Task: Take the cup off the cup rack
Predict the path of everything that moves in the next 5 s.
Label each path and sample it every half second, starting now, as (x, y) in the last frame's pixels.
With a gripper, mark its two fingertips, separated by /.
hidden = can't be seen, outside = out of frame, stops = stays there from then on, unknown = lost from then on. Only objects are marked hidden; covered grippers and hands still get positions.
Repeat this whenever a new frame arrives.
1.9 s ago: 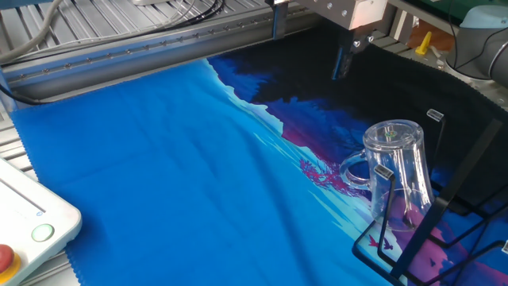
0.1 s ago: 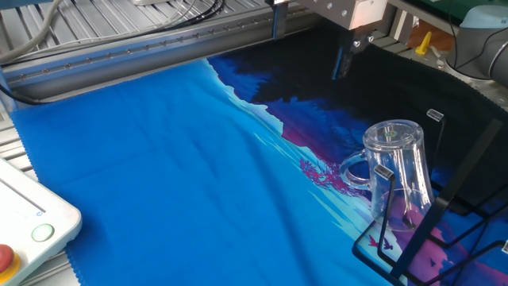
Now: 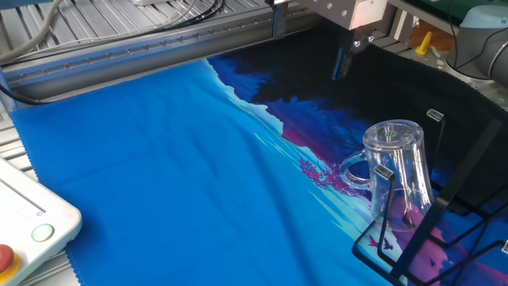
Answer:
robot gripper: (279, 38)/(338, 78) (279, 38)/(338, 78) (279, 38)/(338, 78) (287, 38)/(345, 76) (322, 40)/(376, 68) (347, 48)/(383, 67) (361, 56)/(375, 63) (361, 57)/(368, 60) (362, 57)/(367, 60) (363, 57)/(368, 60) (366, 59)/(372, 61)

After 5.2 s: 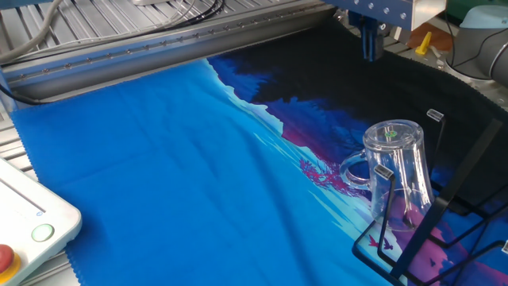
robot gripper: (368, 60)/(374, 62) (371, 60)/(376, 63) (371, 62)/(377, 64) (371, 62)/(377, 64) (370, 62)/(376, 64) (375, 64)/(380, 67) (382, 80)/(388, 83) (373, 88)/(380, 91) (367, 86)/(373, 89) (373, 88)/(380, 90) (377, 83)/(383, 85)

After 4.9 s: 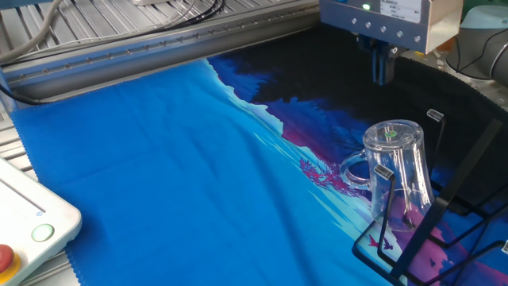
robot gripper: (378, 83)/(384, 85) (374, 84)/(380, 87) (357, 117)/(381, 122) (347, 115)/(405, 120) (349, 123)/(415, 129) (355, 134)/(422, 140) (360, 141)/(427, 148) (361, 141)/(426, 149) (360, 140)/(424, 151) (363, 140)/(418, 152) (366, 140)/(418, 152)

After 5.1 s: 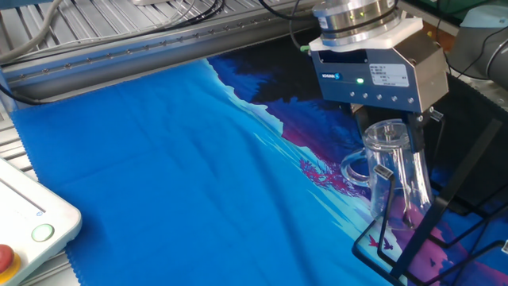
clear plastic cup with handle: (395, 173) (398, 170) (395, 156) (397, 145) (396, 135) (392, 117) (383, 96) (349, 82) (301, 83) (289, 90) (283, 104)
robot gripper: (367, 140)/(418, 152) (368, 134)/(420, 148) (365, 119)/(418, 132) (365, 108)/(419, 119) (362, 98)/(417, 106) (356, 78)/(413, 84) (345, 56)/(402, 62) (315, 44)/(369, 53) (277, 51)/(324, 65) (271, 59)/(314, 75) (266, 76)/(308, 93)

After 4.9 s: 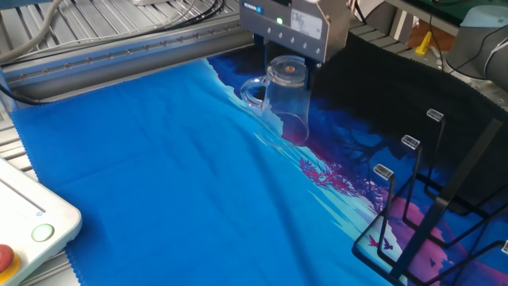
clear plastic cup with handle: (284, 102) (280, 112) (278, 122) (278, 121) (278, 120) (278, 121) (283, 118) (298, 110) (327, 113) (371, 127) (379, 130)
robot gripper: (267, 74)/(308, 91) (265, 83)/(307, 100) (262, 93)/(304, 111) (261, 92)/(303, 110) (258, 88)/(304, 106) (254, 84)/(307, 104) (260, 87)/(315, 107) (280, 94)/(336, 110) (333, 86)/(389, 94) (320, 83)/(377, 91) (280, 83)/(337, 92)

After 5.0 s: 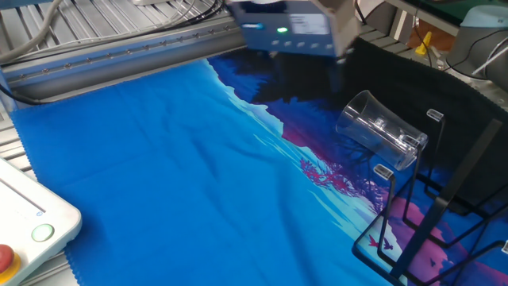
robot gripper: (280, 83)/(337, 92) (263, 79)/(314, 95) (264, 87)/(317, 100) (277, 93)/(327, 101) (286, 96)/(334, 104) (288, 96)/(334, 106) (286, 95)/(331, 108) (317, 85)/(361, 91) (336, 83)/(379, 87) (348, 99)/(393, 105) (350, 109)/(395, 117)

